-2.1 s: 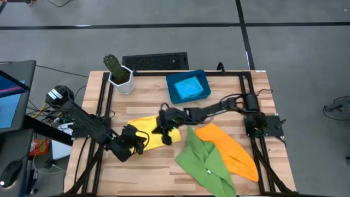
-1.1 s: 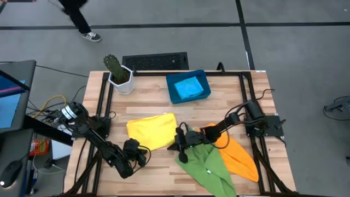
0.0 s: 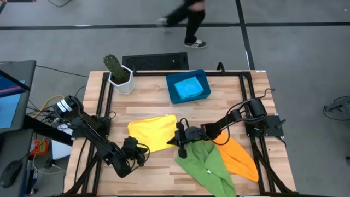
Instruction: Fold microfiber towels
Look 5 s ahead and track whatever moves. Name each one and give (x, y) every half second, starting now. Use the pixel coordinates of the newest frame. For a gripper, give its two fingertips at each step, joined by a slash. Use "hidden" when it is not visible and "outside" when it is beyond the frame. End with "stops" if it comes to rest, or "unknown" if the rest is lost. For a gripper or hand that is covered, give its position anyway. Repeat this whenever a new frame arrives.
robot's left gripper: (148, 150)/(148, 150) (145, 150)/(145, 150) (145, 150)/(145, 150) (149, 145)/(149, 145) (165, 138)/(165, 138) (166, 145)/(166, 145) (163, 148)/(163, 148) (163, 148)/(163, 148) (164, 146)/(164, 146) (165, 146)/(165, 146) (169, 151)/(169, 151)
robot's right gripper: (167, 144)/(167, 143) (178, 145)/(178, 145) (179, 142)/(179, 141) (177, 140)/(177, 138) (182, 143)/(181, 137) (181, 146)/(180, 140) (182, 142)/(181, 141) (171, 143)/(171, 142) (172, 141)/(172, 140) (175, 146)/(175, 145) (176, 148)/(176, 147)

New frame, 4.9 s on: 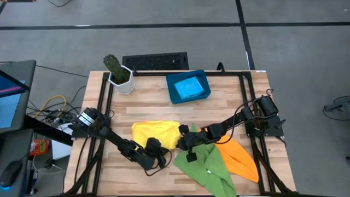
yellow microfiber towel: (156, 137) (156, 138) (155, 139) (154, 139) (153, 140) (151, 142) stops
robot's left gripper: (169, 151)/(169, 151) (168, 153)/(168, 153) (168, 153)/(168, 153) (167, 157)/(167, 157) (165, 161)/(165, 161) (154, 161)/(154, 161) (146, 160)/(146, 160) (147, 154)/(147, 154) (148, 163)/(148, 163) (141, 152)/(141, 152) (147, 148)/(147, 148)
robot's right gripper: (176, 147)/(176, 146) (171, 149)/(171, 148) (169, 150)/(169, 150) (165, 151)/(165, 150) (161, 156)/(160, 155) (161, 155)/(160, 154) (160, 156)/(159, 155) (157, 158)/(157, 157) (155, 161)/(155, 161) stops

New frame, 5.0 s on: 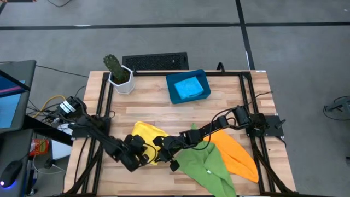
yellow microfiber towel: (149, 143) (150, 142) (150, 142) (150, 142) (151, 142) (151, 142) (151, 142) (152, 142) (154, 144) stops
robot's left gripper: (147, 148)/(147, 148) (149, 144)/(149, 144) (151, 149)/(151, 149) (150, 150)/(150, 150) (146, 147)/(146, 147) (151, 150)/(151, 150) (149, 153)/(149, 153) (145, 153)/(145, 153) (142, 149)/(142, 149) (147, 149)/(147, 149) (157, 157)/(157, 157)
robot's right gripper: (155, 163)/(154, 162) (154, 163)/(153, 162) (152, 163)/(152, 162) (153, 161)/(152, 159) (152, 162)/(148, 155) (161, 132)/(159, 127) (159, 135)/(158, 134) (162, 133)/(162, 133) (167, 134)/(166, 134) (167, 130)/(166, 130) (171, 154)/(168, 151)

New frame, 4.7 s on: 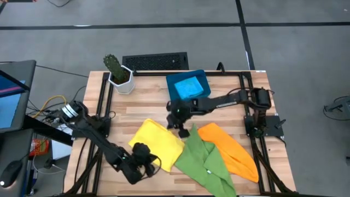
robot's left gripper: (158, 156)/(158, 156) (155, 159)/(155, 159) (154, 156)/(154, 156) (155, 154)/(155, 154) (154, 155)/(154, 155) (154, 155)/(154, 155) (159, 159)/(159, 159) (160, 166)/(160, 166) (160, 166)/(160, 166) (160, 162)/(160, 162) (162, 166)/(162, 166)
robot's right gripper: (168, 131)/(167, 130) (169, 166)/(165, 161) (171, 172)/(167, 167) (171, 174)/(167, 168) (171, 174)/(170, 171) (168, 168)/(167, 168) stops

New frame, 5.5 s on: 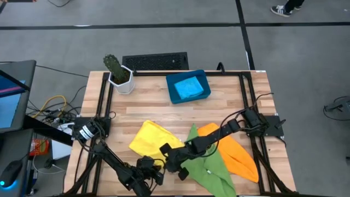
robot's left gripper: (162, 166)/(162, 166) (161, 167)/(161, 167) (157, 174)/(157, 174) (155, 173)/(155, 173) (159, 169)/(159, 169) (162, 170)/(162, 170) (161, 172)/(161, 172) (156, 167)/(156, 167) stops
robot's right gripper: (164, 168)/(163, 167) (160, 169)/(159, 168) (158, 167)/(158, 167) (158, 167)/(157, 166) (158, 168)/(155, 164) (152, 161)/(149, 155) (176, 147)/(173, 143) (178, 167)/(175, 162) (176, 170)/(172, 162) (175, 169)/(171, 162) (175, 170)/(172, 165)

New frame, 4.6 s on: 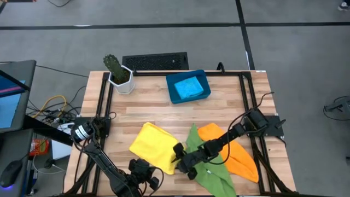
robot's right gripper: (175, 168)/(172, 162) (176, 171)/(172, 166) (176, 172)/(173, 167) (173, 168)/(173, 167) (167, 166)/(166, 166) (161, 162)/(160, 161) (160, 164)/(159, 163) (155, 159)/(154, 158) (154, 162)/(154, 161) stops

